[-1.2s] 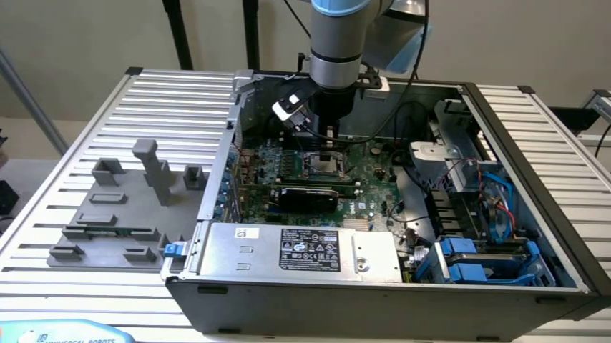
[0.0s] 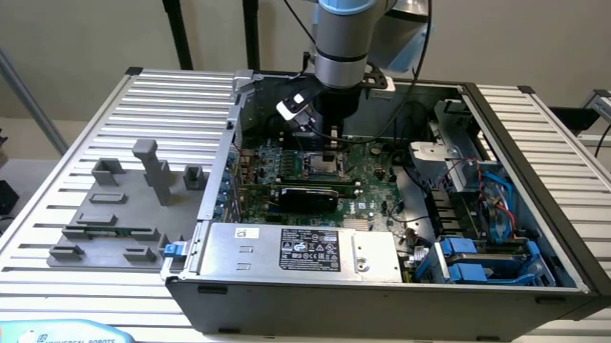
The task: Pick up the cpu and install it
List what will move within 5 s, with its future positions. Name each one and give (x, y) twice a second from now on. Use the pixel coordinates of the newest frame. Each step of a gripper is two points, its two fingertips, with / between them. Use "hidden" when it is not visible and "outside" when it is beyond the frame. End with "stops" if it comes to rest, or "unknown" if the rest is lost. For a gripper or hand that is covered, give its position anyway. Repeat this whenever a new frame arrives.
gripper: (327, 161)/(327, 161) (332, 157)/(332, 156) (342, 151)/(342, 151) (355, 149)/(355, 149) (367, 148)/(367, 148) (379, 149)/(379, 148) (381, 152)/(381, 152) (377, 153)/(377, 153) (370, 153)/(370, 153) (361, 152)/(361, 152) (353, 151)/(353, 151)

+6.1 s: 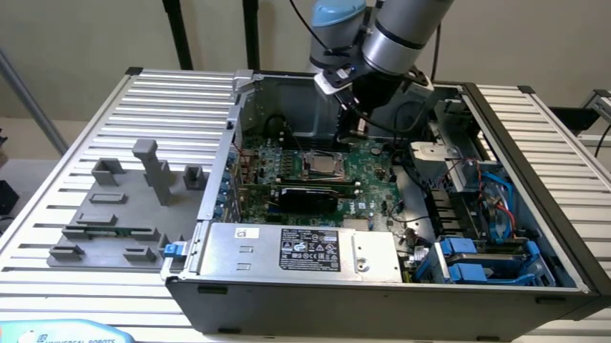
gripper: (335, 149)/(335, 149) (326, 149)/(326, 149) (318, 150)/(318, 150) (314, 153)/(314, 153) (309, 157)/(309, 157) (306, 160)/(306, 160) (306, 163)/(306, 162) (304, 165)/(304, 164) stops

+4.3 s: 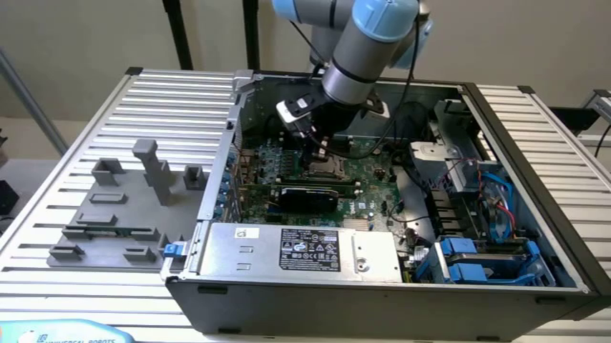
gripper: (303, 167)/(303, 166) (302, 167)/(302, 167) (302, 167)/(302, 167) (302, 165)/(302, 165) (297, 162)/(297, 162) (289, 161)/(289, 161) (283, 159)/(283, 159) (282, 158)/(282, 158) stops

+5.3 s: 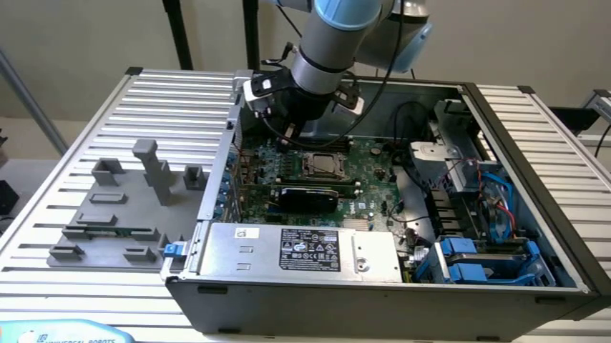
gripper: (282, 153)/(282, 152) (282, 151)/(282, 151) (282, 150)/(283, 150) (283, 150)/(283, 150) (283, 149)/(283, 149) (283, 146)/(283, 146) (284, 143)/(284, 143) (284, 140)/(284, 140) stops

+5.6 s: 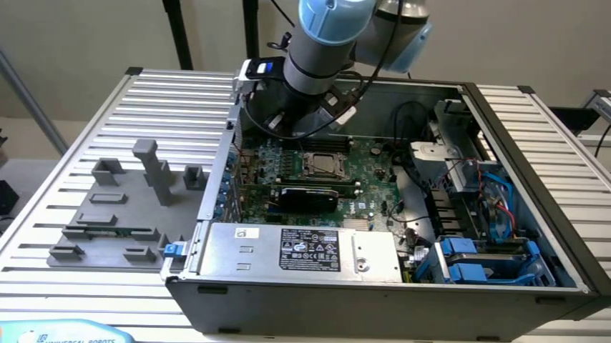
thin metal socket lever: (298, 140) (298, 140) (300, 140) (302, 139) (306, 140) (310, 141) (314, 142) (315, 143) (316, 145) stops
gripper: (285, 132)/(285, 132) (286, 132)/(286, 132) (288, 131)/(288, 131) (290, 130)/(290, 129) (293, 128)/(293, 128) (297, 129)/(297, 128) (303, 130)/(303, 129) (306, 131)/(307, 131) (307, 135)/(307, 134) (306, 138)/(307, 138) (307, 141)/(307, 140)

